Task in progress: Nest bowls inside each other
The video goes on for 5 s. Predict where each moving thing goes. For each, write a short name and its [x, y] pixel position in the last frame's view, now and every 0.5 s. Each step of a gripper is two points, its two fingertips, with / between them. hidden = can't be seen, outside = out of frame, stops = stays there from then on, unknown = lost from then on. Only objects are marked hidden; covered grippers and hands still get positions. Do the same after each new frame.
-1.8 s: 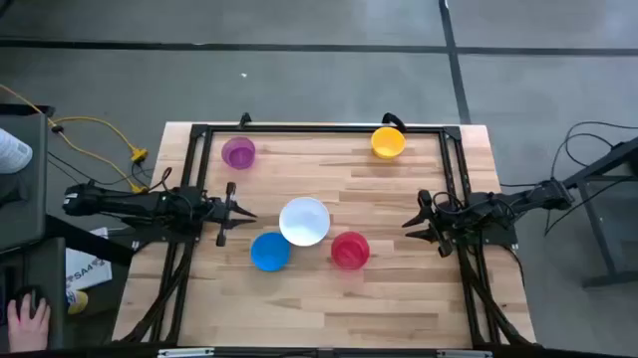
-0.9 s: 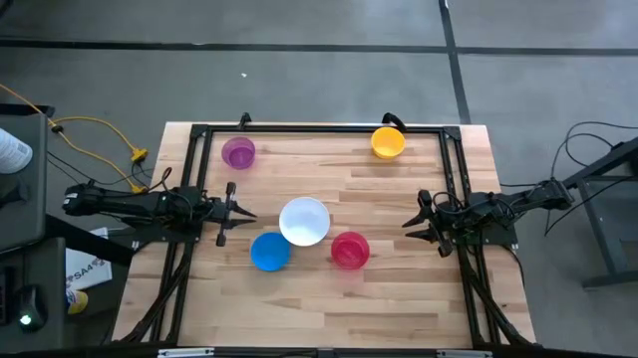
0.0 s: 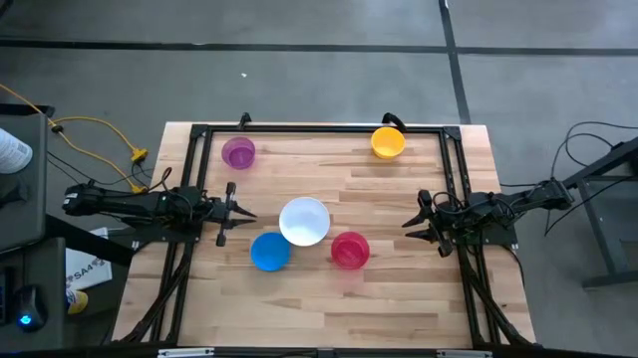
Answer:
robot's left gripper: [257, 218]/[256, 221] [257, 218]/[256, 221] [257, 218]/[256, 222] [258, 209]/[257, 212] [256, 199]/[256, 202] [259, 188]/[259, 191] [276, 179]/[277, 183] [262, 164]/[264, 167] [245, 159]/[247, 161] stops

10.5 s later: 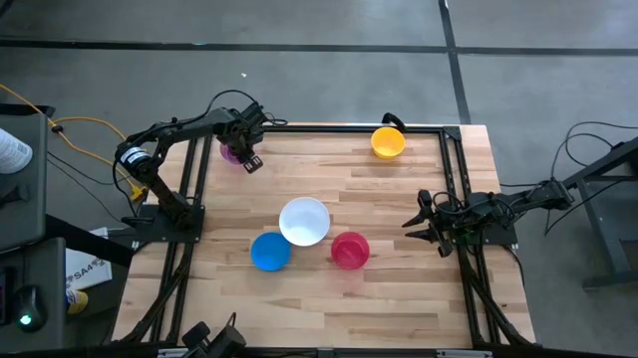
translucent purple bowl: [236, 149] [236, 149] [236, 149] [236, 149] [237, 149] [243, 150] [254, 157] [265, 170] [277, 183] [290, 197] [298, 211]
robot's left gripper: [245, 155]/[246, 156] [245, 155]/[247, 157] [245, 155]/[246, 157] [246, 156]/[246, 157] [246, 157]/[246, 157] [253, 155]/[253, 155] [264, 164]/[264, 164] [275, 181]/[275, 181] [285, 192]/[285, 192] [297, 205]/[297, 205] [304, 219]/[304, 219]

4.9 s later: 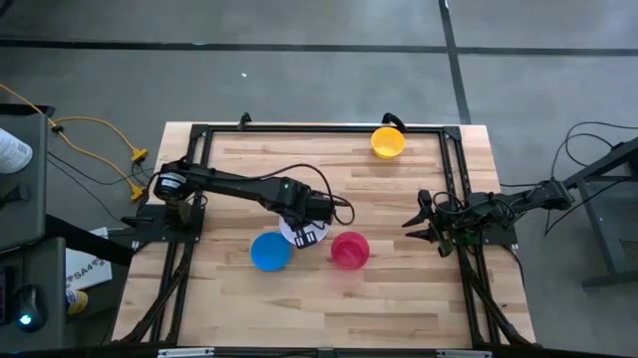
translucent purple bowl: [297, 210] [301, 215] [303, 218] stops
robot's left gripper: [302, 217]/[302, 217] [305, 221]/[305, 221] [308, 227]/[308, 227] [309, 230]/[309, 230] [309, 229]/[309, 231] [306, 222]/[306, 223] [300, 215]/[301, 216] [291, 219]/[292, 220] [276, 226]/[276, 227] [265, 230]/[265, 231] [258, 238]/[258, 239]

